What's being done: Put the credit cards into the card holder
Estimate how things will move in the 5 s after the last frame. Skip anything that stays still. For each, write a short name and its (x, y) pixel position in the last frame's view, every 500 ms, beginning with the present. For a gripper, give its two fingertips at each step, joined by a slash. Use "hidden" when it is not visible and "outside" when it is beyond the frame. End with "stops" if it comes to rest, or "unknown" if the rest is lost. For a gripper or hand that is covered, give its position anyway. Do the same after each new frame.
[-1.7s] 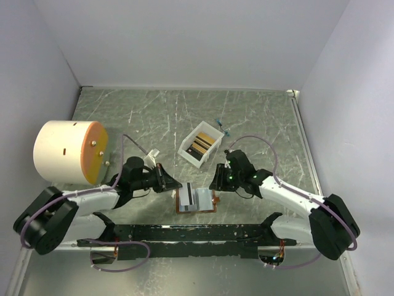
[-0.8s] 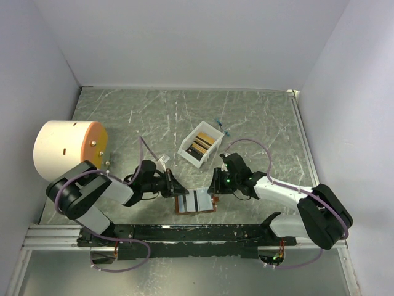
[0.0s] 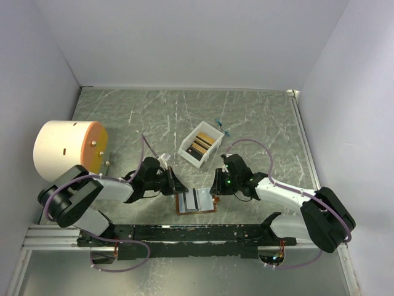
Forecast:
robot's left gripper: (188, 190)/(188, 190) (189, 193)/(189, 193) (190, 194)/(190, 194) (192, 193)/(192, 193) (193, 194)/(193, 194) (193, 193)/(193, 193) (193, 192)/(193, 192) (194, 192)/(194, 192) (193, 190)/(193, 190) (195, 192)/(195, 192) (197, 192)/(197, 192)

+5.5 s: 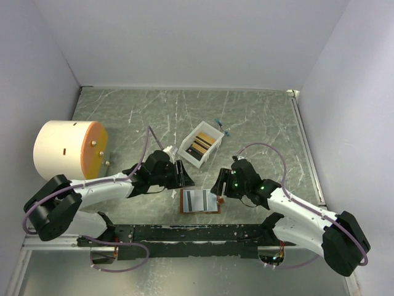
grey credit card with black stripe: (201, 200) (196, 201) (182, 202) (182, 202) (185, 203) (188, 203) (188, 203) stops
brown leather card holder: (200, 201) (195, 202) (182, 203) stops
robot's left gripper: (186, 185)/(194, 183) (175, 183)/(181, 182) (173, 191)/(181, 190) (174, 195)/(182, 193) (179, 198)/(186, 196) (183, 200)/(190, 198) (183, 198)/(190, 196) (181, 198)/(189, 196) (183, 199)/(191, 197) (184, 198)/(191, 196) (185, 199)/(188, 198)
robot's right gripper: (212, 191)/(223, 193) (205, 197)/(214, 198) (193, 199)/(202, 200) (193, 198)/(201, 199) (193, 198)/(201, 199) (194, 198)/(202, 199) (194, 198)/(202, 199) (194, 198)/(202, 199) (194, 198)/(202, 199) (196, 198)/(204, 199) (204, 199)/(208, 199)

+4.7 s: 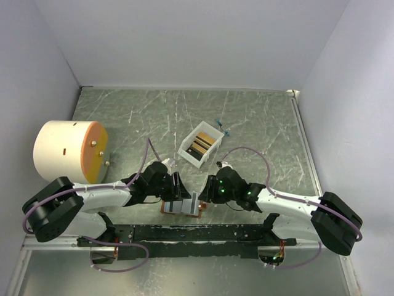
grey credit card with black stripe: (190, 203) (192, 203) (192, 203) (193, 204) (194, 205) (194, 205) (194, 205) (191, 204) (184, 202) (180, 201) (180, 201)
brown leather card holder: (182, 204) (183, 204) (183, 204) (184, 204) (185, 205) (185, 205) (185, 204) (183, 202) (179, 199) (175, 196) (175, 196)
robot's left gripper: (183, 198)/(191, 197) (187, 199)/(188, 199) (186, 197)/(186, 197) (187, 200)/(187, 200) (189, 199)/(189, 199) (182, 193)/(188, 192) (161, 196)/(171, 194) (164, 199)/(173, 195) (160, 187)/(167, 183) (158, 187)/(166, 183) (155, 189)/(163, 185)
robot's right gripper: (199, 198)/(205, 198) (204, 200)/(208, 200) (205, 202)/(209, 201) (204, 201)/(208, 201) (203, 202)/(207, 202) (202, 198)/(207, 197) (201, 204)/(208, 200) (198, 210)/(204, 205) (188, 208)/(194, 203) (189, 210)/(196, 203) (192, 207)/(195, 203)

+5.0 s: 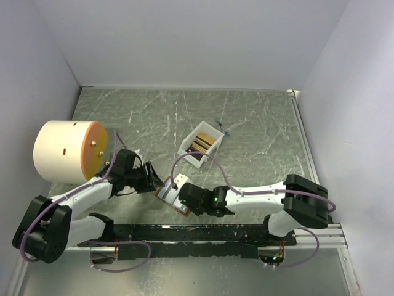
grey credit card with black stripe: (180, 201) (186, 200) (188, 200) (190, 200) (190, 200) (190, 200) (191, 199) (193, 199) (194, 199) hidden hidden
brown leather card holder: (175, 196) (180, 196) (181, 197) (182, 197) (183, 197) (185, 196) (189, 196) (192, 197) stops
robot's left gripper: (155, 189)/(164, 185) (162, 193)/(169, 189) (165, 191)/(170, 186) (155, 189)/(164, 184) (160, 196)/(168, 190) (166, 195)/(172, 190) (177, 195)/(182, 192) (183, 195)/(187, 193) (189, 194)/(193, 193) (191, 192)/(196, 191) (193, 192)/(198, 191)
robot's right gripper: (192, 206)/(195, 202) (191, 200)/(194, 198) (190, 199)/(193, 197) (197, 201)/(199, 199) (196, 201)/(199, 199) (196, 201)/(199, 199) (196, 199)/(198, 197) (197, 198)/(200, 196) (196, 197)/(199, 195) (197, 197)/(200, 195) (200, 200)/(203, 197)

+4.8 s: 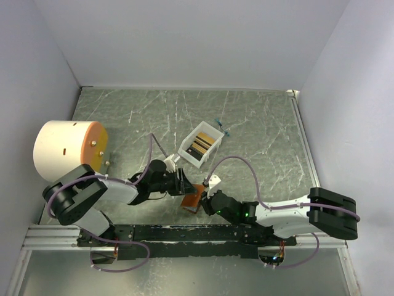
robot's left gripper: (192, 192)/(197, 191) (196, 191)/(201, 191) (196, 191)/(201, 191) (189, 193)/(194, 193) (179, 194)/(186, 194) (182, 198)/(184, 198) (188, 202)/(188, 202) (188, 202)/(188, 202) (195, 200)/(195, 200) stops

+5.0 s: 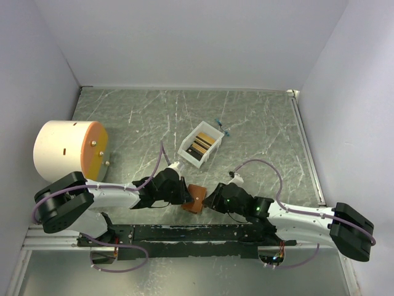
robot's left gripper: (192, 200)/(193, 200) (192, 200)/(193, 200) (183, 196)/(189, 196) (177, 202)/(184, 202) (185, 205)/(188, 205) (187, 206)/(190, 206) (188, 207)/(191, 207) (189, 208)/(192, 208) (189, 207)/(193, 207) (189, 203)/(193, 203) (188, 194)/(190, 194)
robot's right gripper: (203, 201)/(207, 203) (199, 200)/(202, 201) (196, 192)/(202, 193) (199, 203)/(206, 203) (201, 202)/(207, 202) (208, 201)/(209, 201) (207, 199)/(208, 199) (204, 199)/(206, 199) (202, 198)/(203, 198) (200, 195)/(203, 195) (198, 194)/(203, 194)

